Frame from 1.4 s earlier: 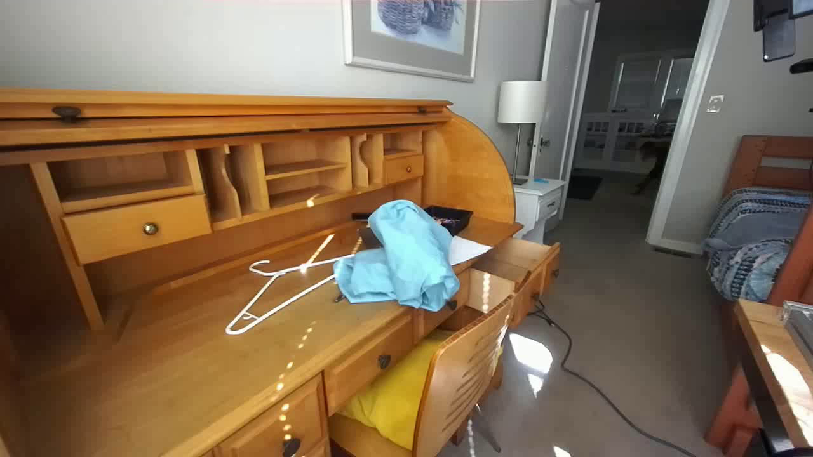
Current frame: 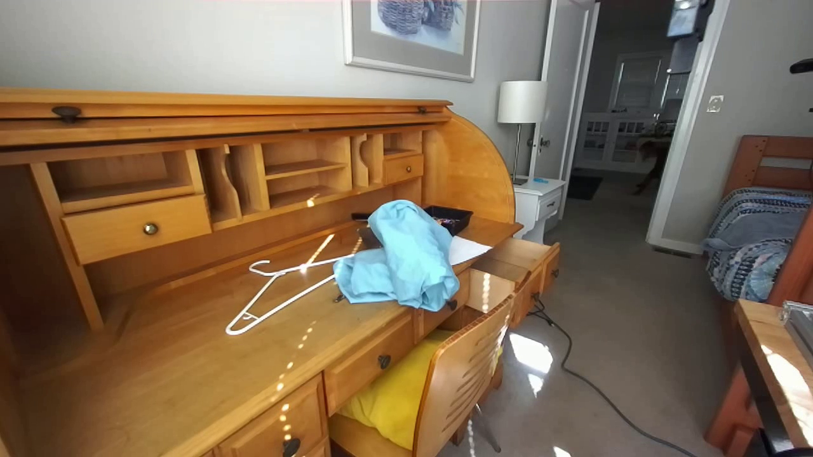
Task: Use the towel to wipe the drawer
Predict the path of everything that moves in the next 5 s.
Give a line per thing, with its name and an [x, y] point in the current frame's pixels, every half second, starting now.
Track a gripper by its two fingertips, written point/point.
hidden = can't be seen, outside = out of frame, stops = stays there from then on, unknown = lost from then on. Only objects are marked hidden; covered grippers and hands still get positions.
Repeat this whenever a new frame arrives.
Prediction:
gripper: [677, 72]/[674, 40] [583, 102]/[563, 82] [571, 103]/[549, 83] [501, 116]/[473, 102] [466, 153]/[435, 152] [437, 187]/[404, 190] [432, 207]/[399, 210] [435, 230]/[400, 231] [439, 233]/[405, 235] [430, 263]/[400, 268] [412, 265]/[399, 267]

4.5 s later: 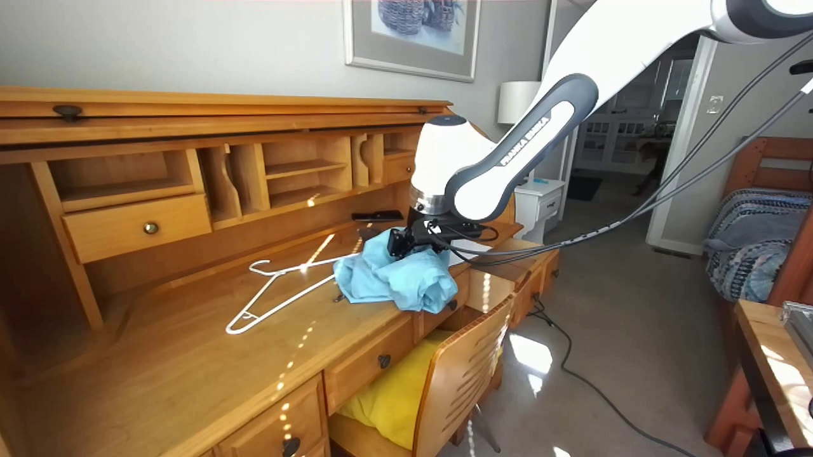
light blue towel: [398, 272] [396, 272] [392, 265] [400, 242] [437, 209] [466, 194] [478, 213] [500, 227] [517, 238] [523, 249] [523, 258]
gripper: [432, 262]/[401, 266] [413, 265]/[399, 267] [404, 258]/[402, 258] [391, 206]/[388, 206] [423, 162]/[421, 161] [473, 174]/[470, 173] [478, 190]/[476, 190] [496, 200]/[494, 199] [523, 213]/[521, 213] [523, 239]/[522, 238] [522, 256]/[521, 255]

